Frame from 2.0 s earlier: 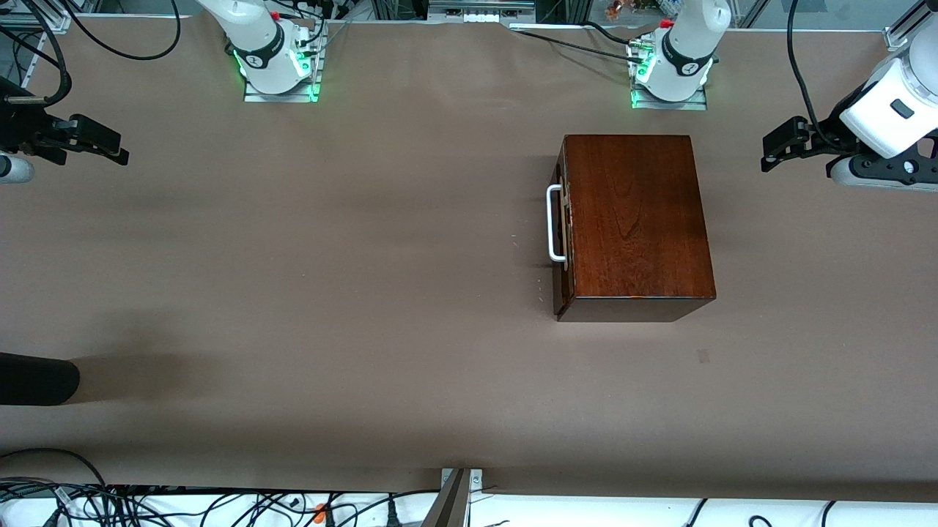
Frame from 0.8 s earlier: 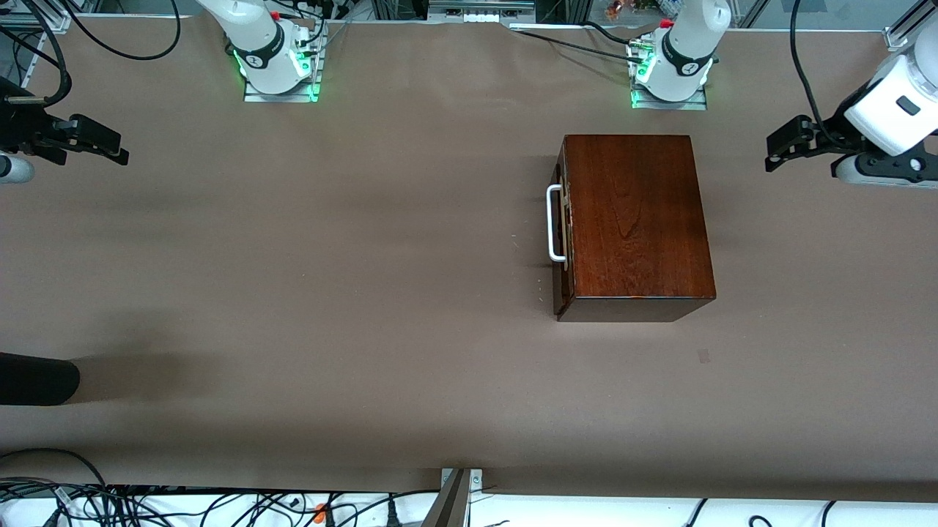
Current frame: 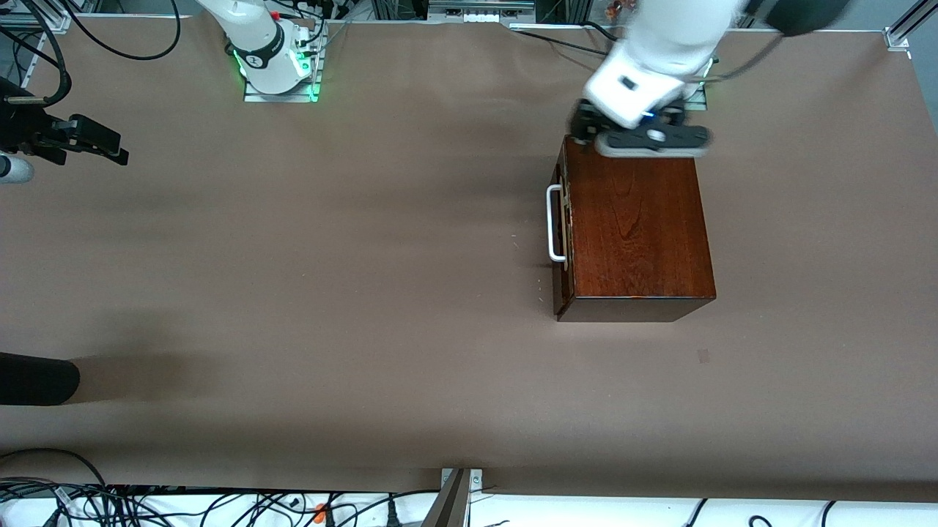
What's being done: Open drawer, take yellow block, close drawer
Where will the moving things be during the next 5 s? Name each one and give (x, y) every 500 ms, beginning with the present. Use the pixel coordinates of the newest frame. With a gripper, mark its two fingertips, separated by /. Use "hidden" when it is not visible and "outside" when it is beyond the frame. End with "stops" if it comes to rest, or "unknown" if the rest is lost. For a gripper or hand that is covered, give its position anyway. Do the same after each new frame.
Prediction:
wooden drawer with white handle: (623, 225) (623, 225) (623, 225) (623, 225) (623, 225) (620, 225) (614, 225) (604, 225) (591, 225) (578, 225) (562, 225)
yellow block: hidden hidden hidden hidden hidden hidden hidden hidden (567, 190) (556, 190) (541, 190)
robot's left gripper: (585, 148)/(642, 149) (510, 137)/(563, 135) (496, 175)/(542, 173) (505, 198)/(548, 197) (512, 209)/(552, 207) (514, 218)/(553, 214) (512, 222)/(551, 217) (493, 222)/(532, 218) (481, 221)/(520, 217) (468, 220)/(507, 216) (449, 217)/(489, 214)

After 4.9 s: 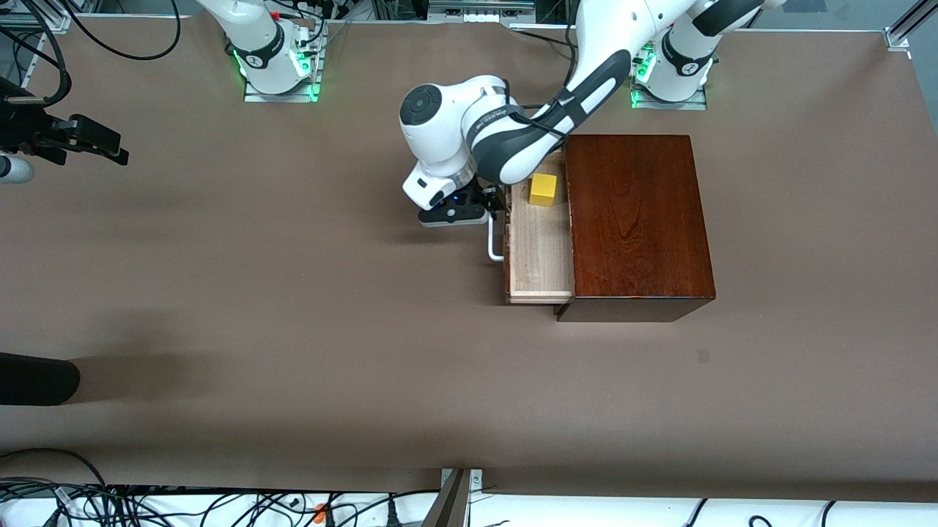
wooden drawer with white handle: (563, 225) (553, 225) (547, 225) stops
yellow block: (542, 190) (530, 190) (526, 190) stops
robot's left gripper: (452, 218)/(491, 215) (441, 215)/(480, 212) (435, 215)/(474, 212) (418, 215)/(461, 211) (493, 233)/(542, 223) (587, 251)/(640, 241) (709, 225)/(767, 223) (771, 193)/(833, 199) (778, 202)/(840, 208) stops
robot's right gripper: (67, 159)/(123, 160) (67, 159)/(123, 160) (67, 159)/(123, 160) (67, 159)/(124, 160) (67, 159)/(124, 160) (67, 159)/(124, 160) (67, 159)/(124, 160) (145, 165)/(199, 157) (322, 173)/(373, 170) (435, 164)/(483, 167) (495, 162)/(540, 164)

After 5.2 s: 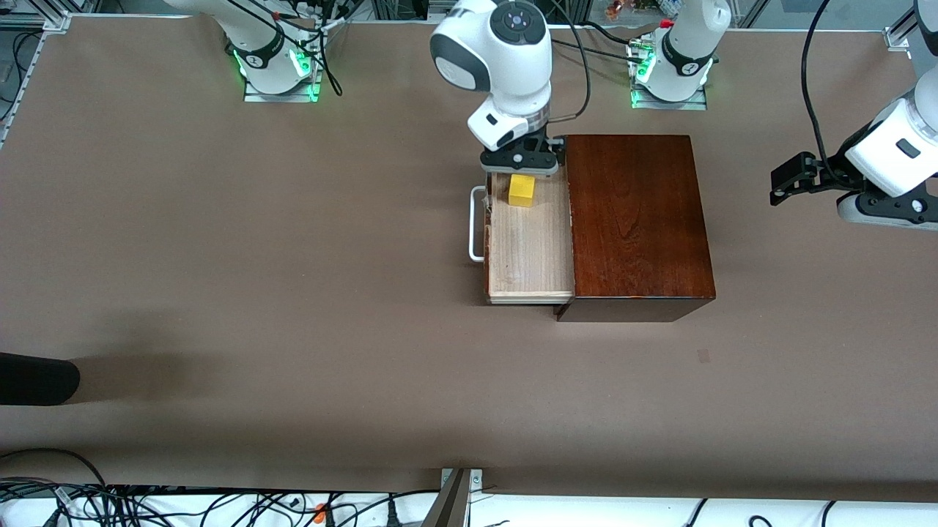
yellow block: (520, 190) (520, 190) (520, 190) (520, 189) (520, 187) (503, 190) (419, 210) (319, 249) (236, 271) (206, 280) (205, 281)
robot's left gripper: (774, 199)/(836, 206) (772, 195)/(835, 201) (771, 195)/(833, 201) (770, 195)/(831, 201) (769, 195)/(831, 201) (769, 194)/(830, 201) (768, 194)/(829, 201) (765, 193)/(826, 200) (705, 183)/(764, 197) (593, 156)/(643, 184) (502, 146)/(525, 189)
robot's right gripper: (506, 170)/(547, 173) (506, 184)/(542, 186) (504, 188)/(538, 191) (506, 185)/(540, 187) (509, 190)/(533, 191) (502, 179)/(528, 182) (411, 197)/(440, 201) (305, 245)/(333, 245) (217, 273)/(243, 269) (187, 278)/(211, 275) (189, 283)/(212, 279)

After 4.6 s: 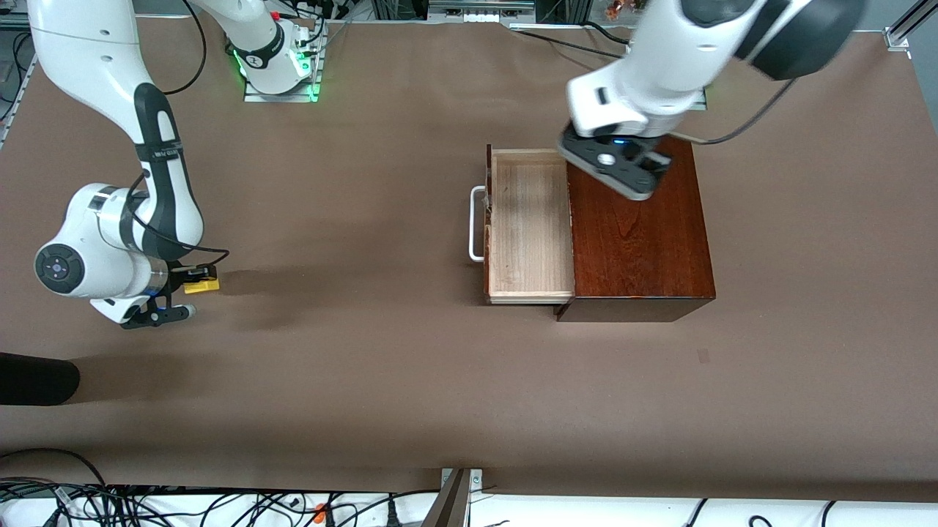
wooden drawer with white handle: (544, 225) (544, 225) (544, 225) (544, 225) (544, 225) (549, 225) (568, 225) (590, 225) (613, 225) (623, 225) (623, 225)
robot's left gripper: (576, 155)/(624, 185) (491, 144)/(508, 188) (465, 157)/(461, 198) (472, 184)/(467, 223) (479, 190)/(475, 229) (486, 191)/(484, 230) (507, 193)/(508, 233) (528, 198)/(533, 238) (556, 206)/(566, 246) (547, 204)/(559, 244) (510, 189)/(539, 222)
robot's right gripper: (188, 279)/(211, 276) (190, 283)/(213, 280) (195, 282)/(221, 279) (178, 281)/(218, 275) (123, 239)/(168, 232) (68, 204)/(122, 194) (33, 179)/(90, 175) (31, 166)/(88, 168) (39, 166)/(96, 169) stops

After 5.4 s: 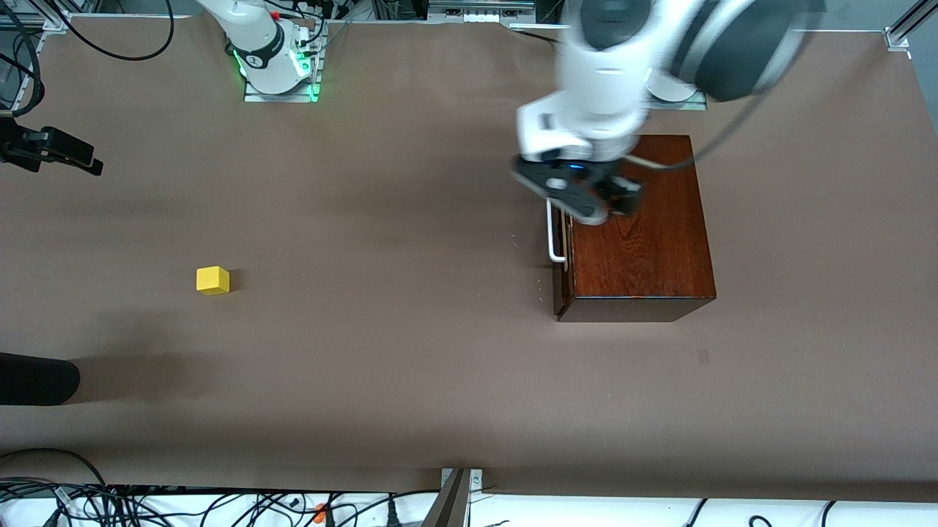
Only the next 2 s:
robot's left gripper: (562, 182)/(608, 212) (653, 190)/(715, 203) (743, 196)/(806, 197) (761, 187)/(822, 188) (767, 177)/(828, 177)

